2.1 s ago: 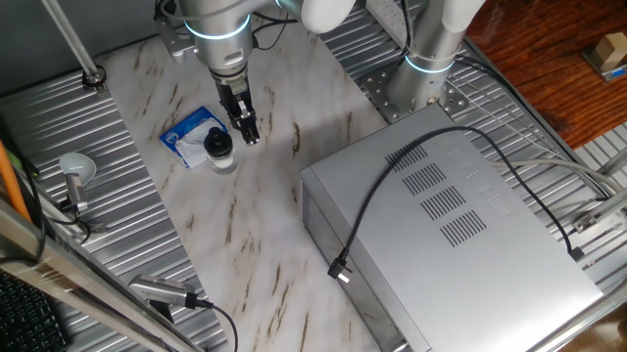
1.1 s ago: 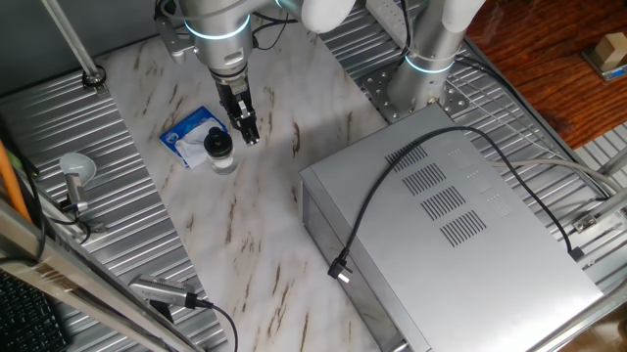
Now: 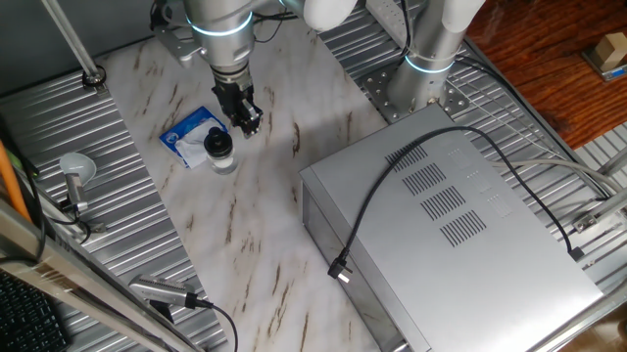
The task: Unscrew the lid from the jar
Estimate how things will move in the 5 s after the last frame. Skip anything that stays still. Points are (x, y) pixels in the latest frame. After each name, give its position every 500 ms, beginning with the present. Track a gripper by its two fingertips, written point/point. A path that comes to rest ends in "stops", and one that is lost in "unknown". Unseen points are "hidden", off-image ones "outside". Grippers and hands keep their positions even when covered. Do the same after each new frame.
gripper: (248, 135)/(235, 123) (242, 130)/(242, 130) (241, 130)/(241, 130) (233, 131)/(233, 131) (223, 135)/(223, 135) (214, 132)/(214, 132) (210, 128)/(210, 128) (210, 125)/(210, 125) (210, 125)/(210, 125) (212, 127)/(207, 123) (216, 131)/(202, 120)

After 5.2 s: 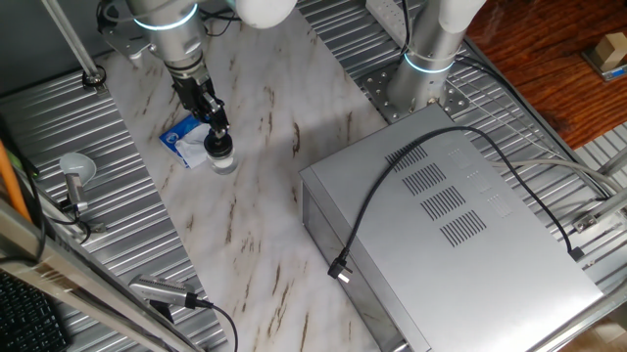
gripper: (219, 134)/(199, 119) (223, 140)/(193, 117) (225, 146)/(196, 123) (226, 150)/(196, 128) (227, 152)/(197, 130) (225, 152)/(201, 135) stops

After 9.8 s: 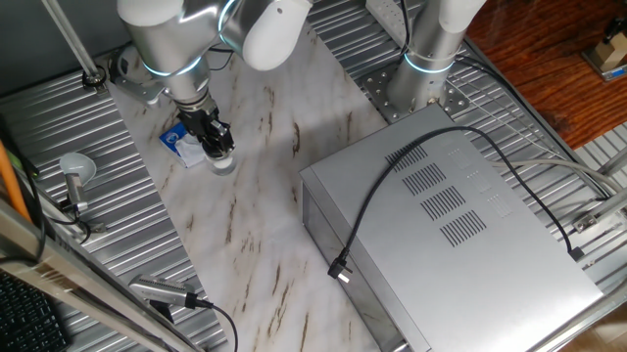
gripper: (224, 152)/(203, 141) (224, 151)/(203, 141) (224, 151)/(202, 142) (225, 150)/(202, 143) (226, 149)/(201, 145) (226, 148)/(201, 147) (226, 146)/(201, 148) (226, 144)/(201, 150) (226, 142)/(201, 152) stops

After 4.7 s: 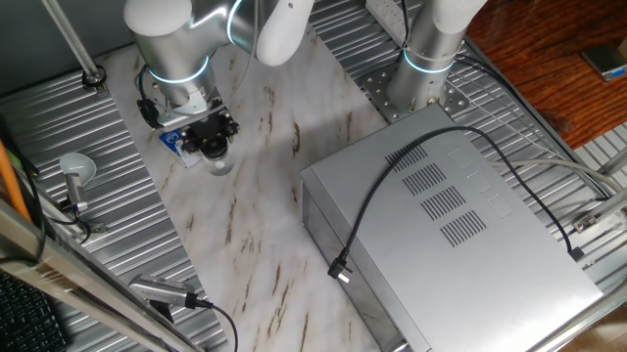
gripper: (226, 142)/(202, 153) (231, 140)/(196, 155) (232, 139)/(192, 152) (226, 143)/(192, 149) (225, 145)/(191, 145) (227, 145)/(187, 139) (221, 148)/(193, 137) (219, 149)/(195, 134) stops

